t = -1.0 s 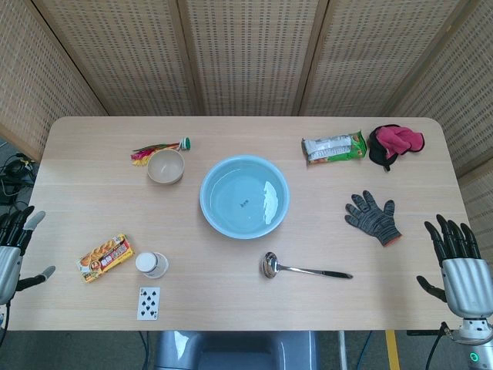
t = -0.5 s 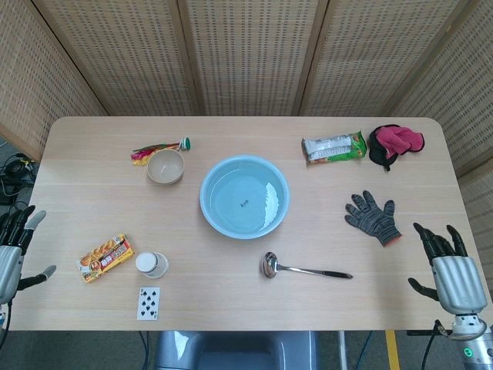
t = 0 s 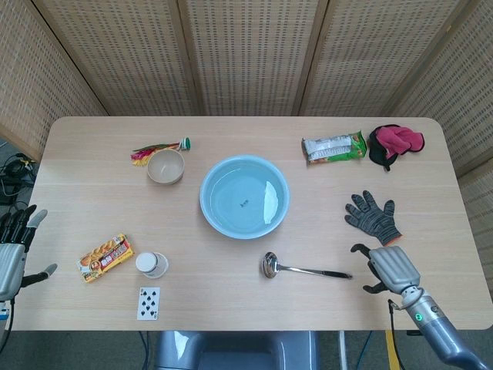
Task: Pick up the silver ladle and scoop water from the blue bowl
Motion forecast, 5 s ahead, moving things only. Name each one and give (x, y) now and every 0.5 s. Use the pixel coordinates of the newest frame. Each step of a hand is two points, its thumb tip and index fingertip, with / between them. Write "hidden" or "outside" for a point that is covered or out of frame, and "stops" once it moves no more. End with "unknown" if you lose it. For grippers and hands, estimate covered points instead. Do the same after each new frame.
silver ladle: (300, 270) (300, 270) (300, 270) (300, 270) (300, 270) (301, 270) (303, 272) (307, 266) (304, 260) (294, 237) (270, 197)
left robot hand: (56, 265)/(46, 210) (55, 264)/(45, 209) (56, 264)/(46, 210) (55, 264)/(45, 209) (55, 264)/(45, 209) (57, 264)/(47, 209) (57, 264)/(48, 209) (58, 264)/(48, 210) (56, 263)/(46, 208) (54, 261)/(43, 206) (47, 256)/(34, 202)
right robot hand: (364, 288)/(352, 251) (333, 285)/(328, 266) (329, 281)/(327, 267) (328, 277)/(326, 268) (327, 277)/(325, 270) (327, 275)/(326, 269) (329, 274)/(328, 270) (335, 269)/(334, 264) (333, 262)/(332, 256) (324, 239)/(322, 232) (298, 196)/(296, 191)

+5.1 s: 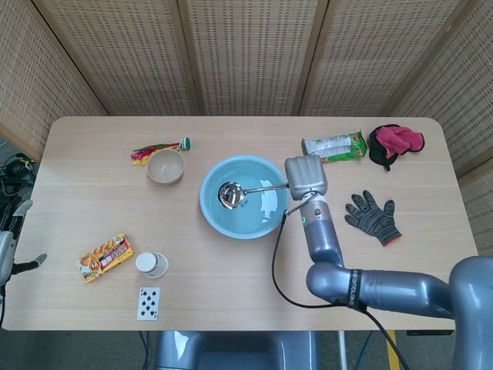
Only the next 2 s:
silver ladle: (265, 189) (273, 182) (271, 183) (273, 190) (274, 198)
right robot hand: (292, 187)/(290, 182) (288, 182)/(287, 177) (283, 180)/(281, 174) (284, 188)/(282, 183) (286, 197)/(284, 192)

